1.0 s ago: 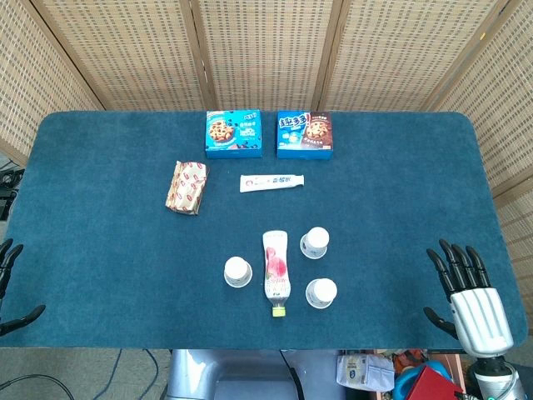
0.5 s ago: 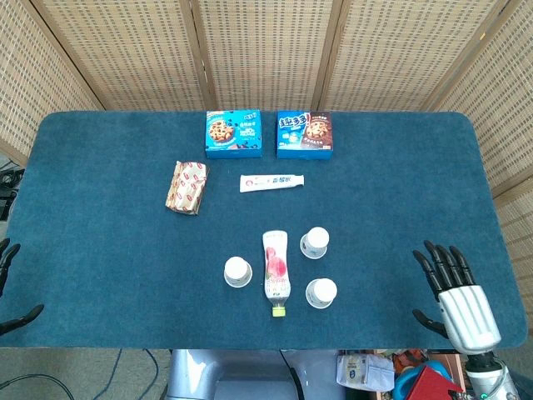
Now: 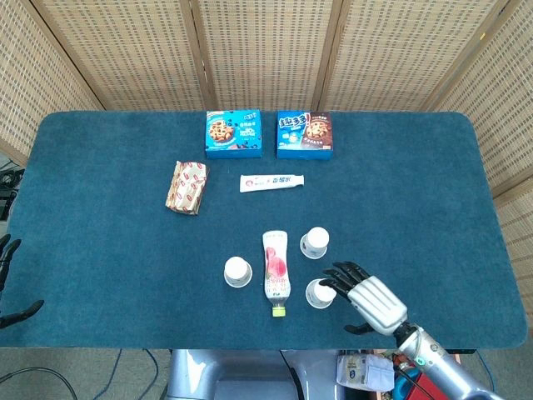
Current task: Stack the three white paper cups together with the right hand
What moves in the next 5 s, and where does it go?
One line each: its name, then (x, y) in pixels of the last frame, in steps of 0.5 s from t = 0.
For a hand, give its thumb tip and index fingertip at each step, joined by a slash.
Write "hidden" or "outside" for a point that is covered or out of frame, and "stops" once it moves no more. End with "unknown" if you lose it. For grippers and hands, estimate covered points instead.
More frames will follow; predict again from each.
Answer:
white paper cup: (321, 292) (321, 292) (322, 293) (318, 292) (320, 265) (319, 240) (319, 234) (320, 233) (318, 236) (316, 240) (316, 240)
left robot hand: (43, 302)/(20, 240) (45, 299)/(22, 238) (47, 300)/(26, 238) (49, 300)/(29, 239) stops
right robot hand: (346, 327)/(320, 283) (326, 317)/(305, 277) (330, 308)/(315, 279) (327, 304)/(315, 278) (328, 279)/(318, 251) (326, 253)/(316, 226) (324, 245)/(314, 219) (329, 249)/(313, 215) (331, 261)/(307, 210) (327, 274)/(301, 224) (317, 290)/(284, 244)

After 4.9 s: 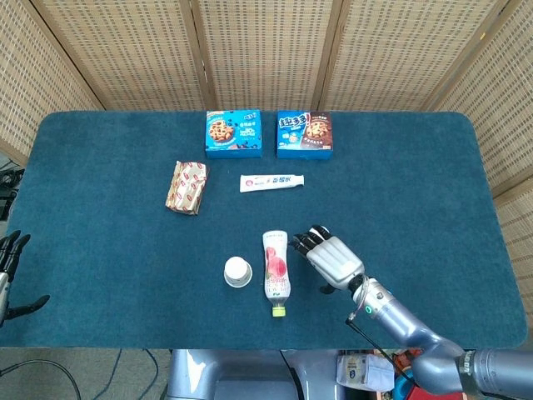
white paper cup: (237, 272) (237, 272) (237, 272) (237, 272) (236, 272) (238, 261) (305, 229) (318, 227) (320, 230) (320, 234) (318, 237)
right robot hand: (321, 290)/(288, 243) (299, 290)/(264, 247) (268, 291)/(238, 251) (252, 286)/(228, 256) (241, 283)/(223, 259) (246, 273)/(230, 249) (309, 242)/(302, 215) (322, 239)/(316, 214) (324, 242)/(318, 217) (325, 244)/(317, 216) (326, 246)/(314, 212)

